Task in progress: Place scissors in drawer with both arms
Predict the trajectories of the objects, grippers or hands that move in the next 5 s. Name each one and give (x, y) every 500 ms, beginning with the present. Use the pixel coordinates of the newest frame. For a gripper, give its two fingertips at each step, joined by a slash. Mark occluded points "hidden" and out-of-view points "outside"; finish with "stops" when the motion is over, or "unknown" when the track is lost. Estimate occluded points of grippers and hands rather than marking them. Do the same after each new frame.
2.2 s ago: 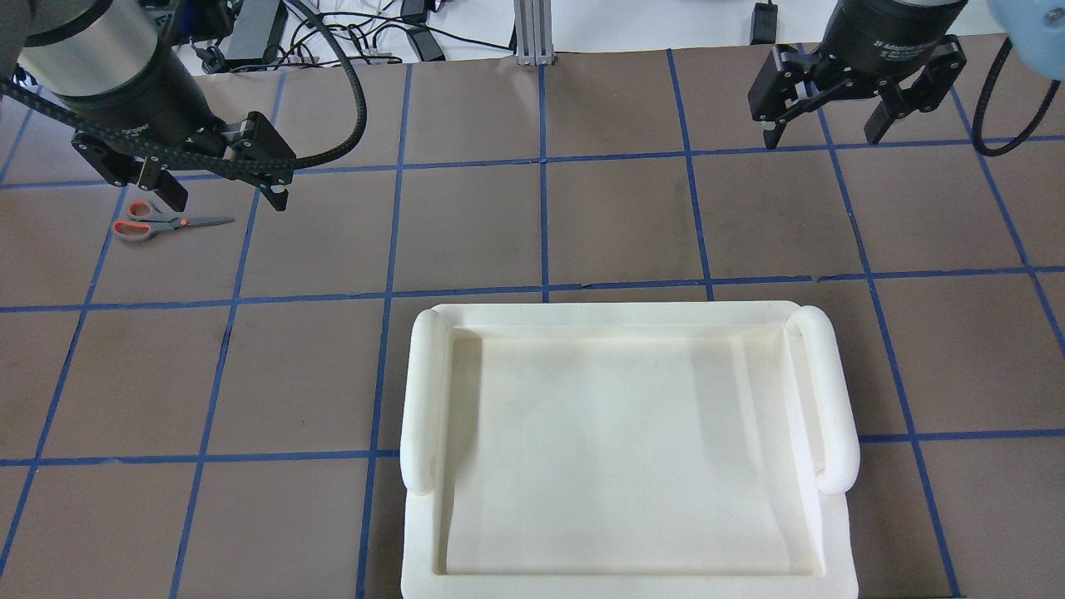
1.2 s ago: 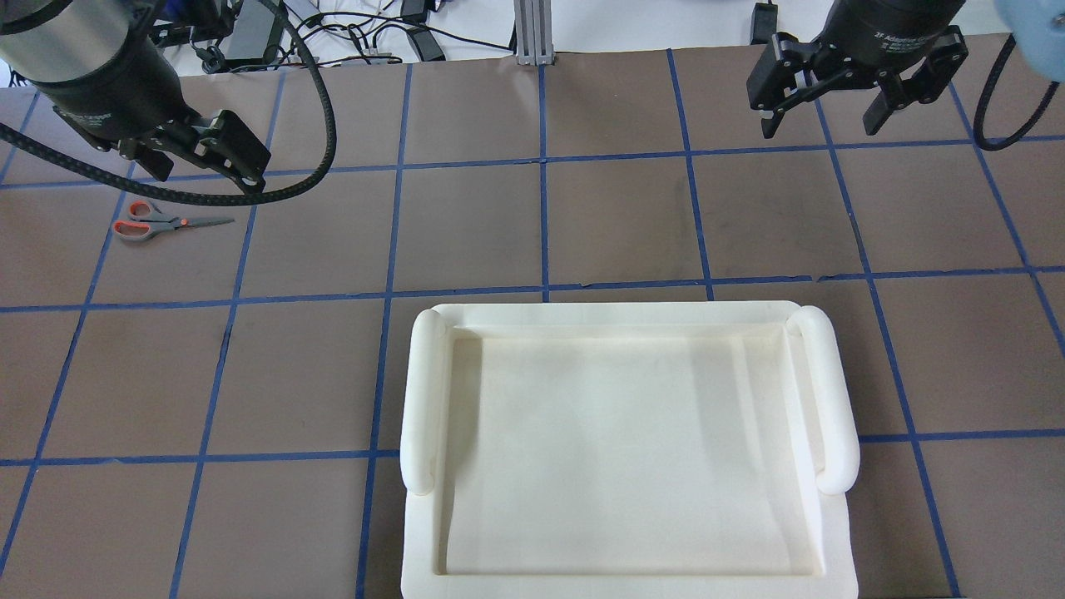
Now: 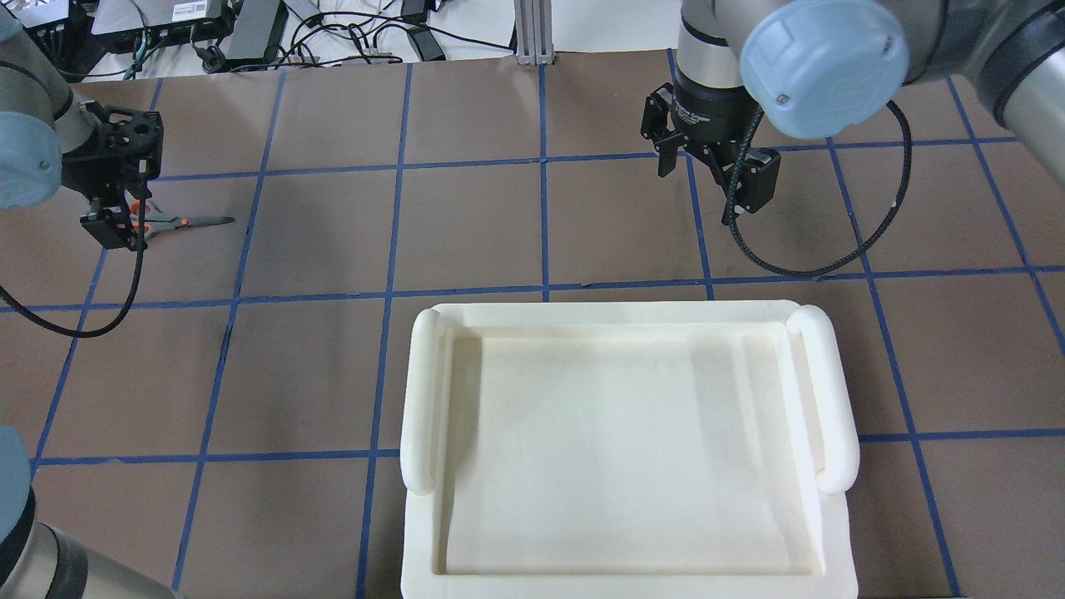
robot's left gripper: (145, 200)/(142, 247) (164, 210)/(149, 258) (158, 209)/(139, 258) (175, 200)/(161, 248) (172, 193)/(159, 238) (171, 207)/(160, 246) (173, 215)/(165, 245) (173, 223)/(168, 241) (168, 221)/(164, 233) (169, 224)/(166, 235) (169, 221)/(162, 244)
robot's right gripper: (670, 175)/(729, 219) (633, 210)/(673, 258) (601, 236)/(624, 286) (586, 258)/(599, 306) (586, 271)/(596, 318) (589, 281)/(596, 327) (588, 290)/(594, 334) (588, 293)/(593, 337) (589, 300)/(595, 343) (589, 301)/(595, 345) (580, 282)/(588, 327)

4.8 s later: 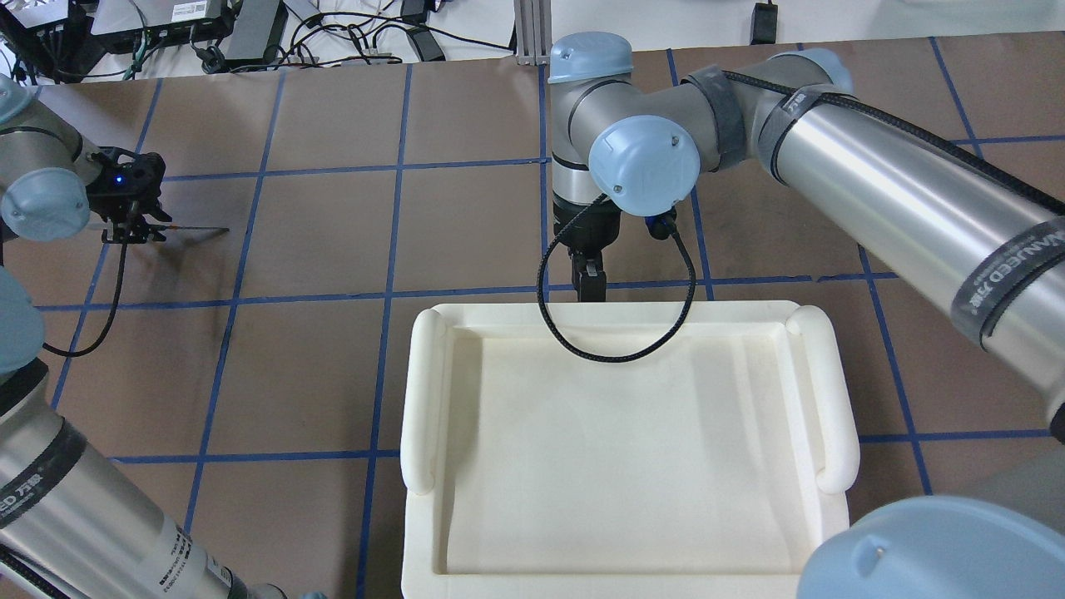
orange-handled scissors: (158, 228) (159, 238) (160, 245) (160, 245) (159, 245) (156, 247) (151, 249) stops
wooden drawer with white handle: hidden hidden (594, 358) (593, 349) (592, 337) (591, 328) (591, 317) (590, 307) (591, 298) (596, 292) (596, 286)
robot's left gripper: (168, 222)/(163, 238) (172, 220)/(159, 257) (166, 232)/(154, 270) (166, 235)/(155, 273) (166, 235)/(154, 271) (157, 241)/(146, 273) (152, 244)/(145, 267) stops
robot's right gripper: (582, 286)/(589, 331) (577, 274)/(586, 320) (575, 259)/(588, 305) (573, 248)/(588, 294) (568, 236)/(584, 281) (567, 227)/(584, 272) (565, 216)/(582, 260) (566, 208)/(584, 252) (565, 202)/(583, 245) (570, 195)/(590, 237) (569, 188)/(589, 230)

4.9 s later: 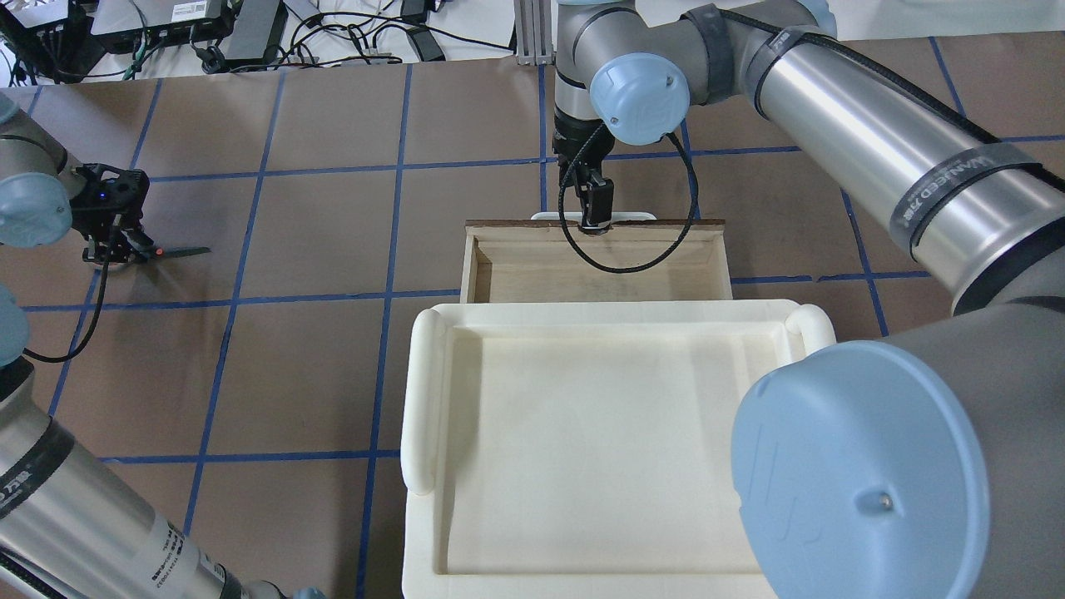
orange-handled scissors: (145, 251) (140, 244) (135, 223) (162, 186) (223, 175) (355, 182) (455, 221) (504, 250) (543, 265) (562, 275) (570, 285)
robot's left gripper: (150, 246)/(145, 261) (144, 240)/(140, 255) (140, 217)/(134, 233) (166, 178)/(159, 195) (220, 165)/(214, 184) (365, 175)/(364, 196) (460, 214)/(464, 235) (509, 247)/(514, 268) (540, 259)/(547, 279) (556, 268)/(563, 288) (559, 281)/(566, 301)
robot's right gripper: (569, 188)/(590, 231) (566, 183)/(587, 225) (566, 181)/(587, 223) (569, 165)/(591, 209) (622, 120)/(662, 165) (675, 96)/(741, 128) (744, 83)/(830, 99) (772, 77)/(868, 91) (771, 85)/(868, 89) (772, 85)/(871, 89) (772, 96)/(871, 100)

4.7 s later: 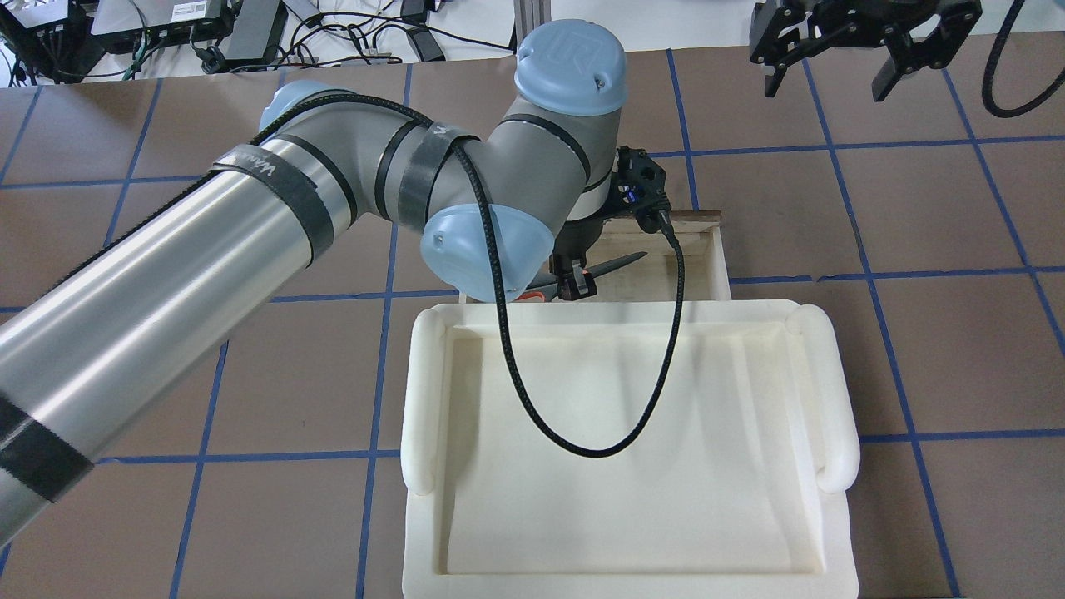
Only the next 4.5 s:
orange-handled scissors: (567, 280) (572, 289) (577, 298) stops
robot's left gripper: (559, 273)/(566, 293) (560, 284)/(567, 304) (566, 294)/(573, 313) (578, 298)/(587, 324) (583, 280)/(598, 321) (560, 226)/(579, 268) (466, 154)/(502, 196) (371, 150)/(437, 178) (251, 160)/(334, 185) (213, 166)/(303, 178)
robot's right gripper: (772, 89)/(871, 93) (770, 100)/(869, 104) (753, 126)/(848, 131) (751, 130)/(846, 135) (750, 131)/(846, 136) stops

